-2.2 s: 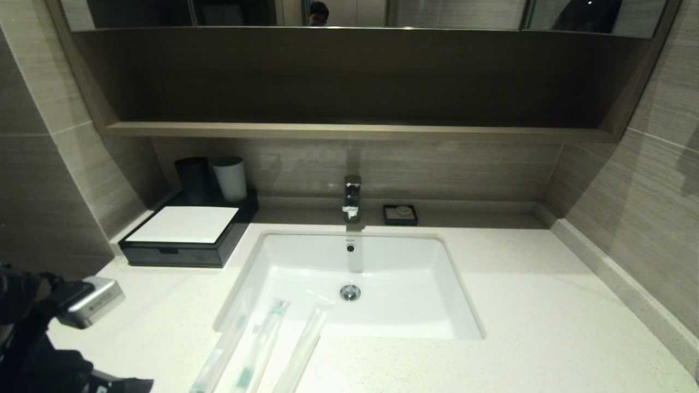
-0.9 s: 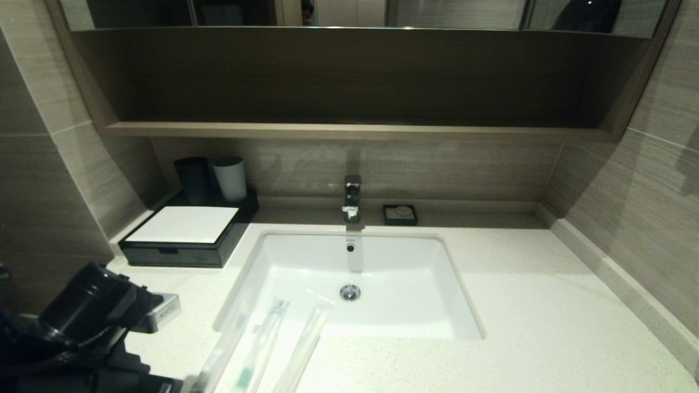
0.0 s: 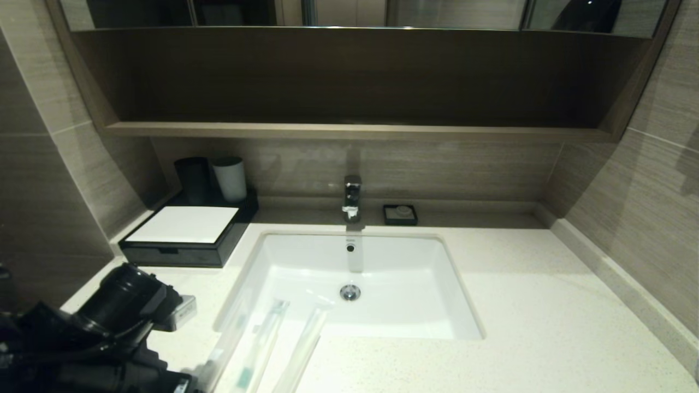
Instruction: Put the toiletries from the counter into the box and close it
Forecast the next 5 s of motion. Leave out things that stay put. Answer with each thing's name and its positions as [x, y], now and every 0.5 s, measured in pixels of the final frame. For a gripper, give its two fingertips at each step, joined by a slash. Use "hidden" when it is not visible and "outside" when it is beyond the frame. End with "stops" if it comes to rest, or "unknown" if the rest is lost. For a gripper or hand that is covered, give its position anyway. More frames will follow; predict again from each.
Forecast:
robot's left gripper: [157, 389]/outside [160, 385]/outside [161, 383]/outside [160, 384]/outside [156, 381]/[221, 392] [158, 380]/[222, 390] [158, 381]/[222, 391] [160, 379]/[224, 389] [161, 380]/[225, 389] [165, 381]/[221, 390] [188, 385]/[198, 386]

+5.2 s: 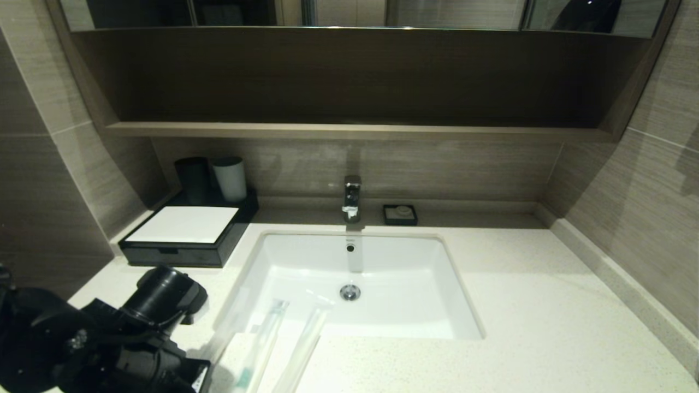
wrapped toothbrush: [217, 345] [216, 343] [210, 343] [199, 343] stops
robot's left gripper: [189, 385]/[196, 386] [188, 383]/[195, 384] [182, 385]/[189, 386] [169, 385]/[176, 385] [165, 388]/[172, 388] [164, 392]/[171, 392] [146, 385]/[190, 386] [112, 324]/[173, 319] [120, 275]/[130, 274] [127, 263]/[128, 263] [142, 254]/[143, 254]

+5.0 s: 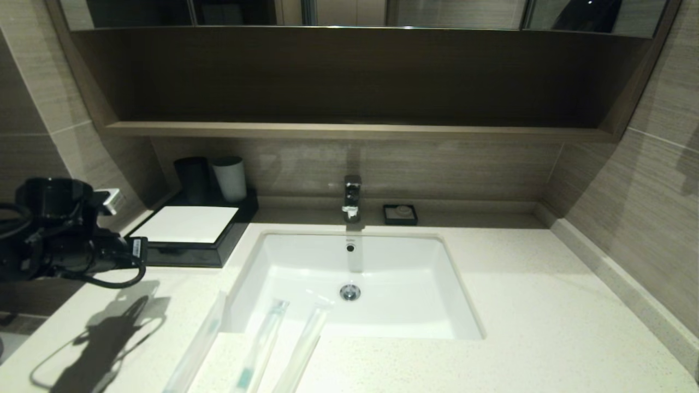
robot's left gripper: [142, 254]/[143, 254] [150, 257]/[152, 257] [156, 256]/[157, 256] [158, 253]/[159, 253] [160, 253]/[161, 253] stops

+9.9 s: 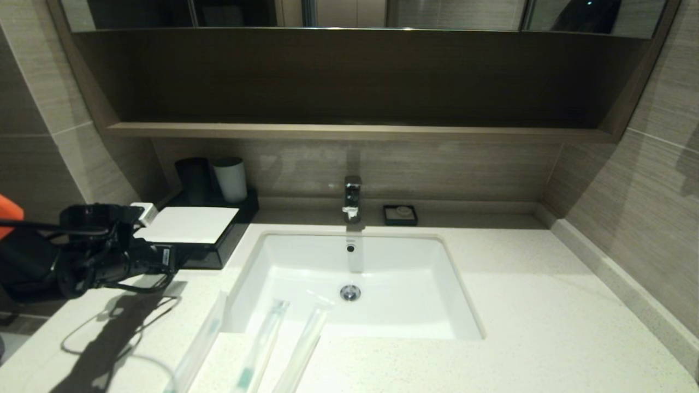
black box drawer: [181, 242] [180, 243] [180, 244] [179, 245] [178, 245] [178, 246] [175, 252] [170, 259] stops
robot's left gripper: [177, 263]/[178, 263] [177, 267]/[178, 267] [177, 267]/[178, 267] [176, 264]/[177, 264] [171, 263]/[172, 263] [171, 263]/[172, 263] [171, 268]/[172, 268] [169, 274]/[170, 274] [165, 272]/[166, 272] [157, 269]/[158, 269] [155, 273]/[156, 273]

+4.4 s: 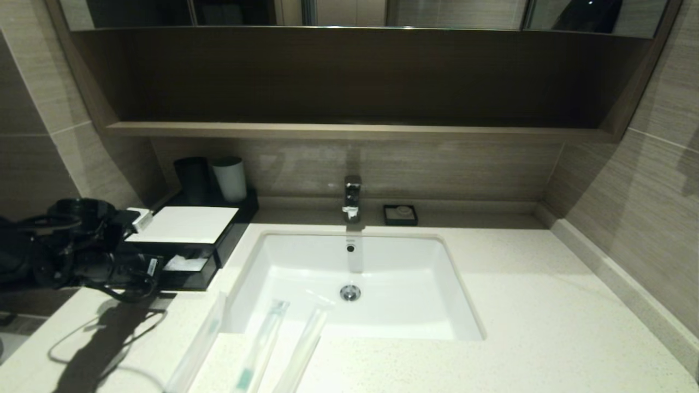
black box drawer: [168, 261] [168, 261] [168, 261] [168, 261] [168, 261] [168, 261] [168, 261] [166, 263] [164, 267] [162, 270] [159, 273]
robot's left gripper: [158, 270]/[159, 270] [155, 272]/[157, 272] [153, 267]/[155, 268] [155, 260]/[156, 260] [158, 262]/[159, 262] [157, 268]/[158, 268] [155, 271]/[156, 271] [150, 278]/[152, 279] [147, 281]/[148, 281] [144, 288]/[145, 289] [138, 286]/[140, 286]

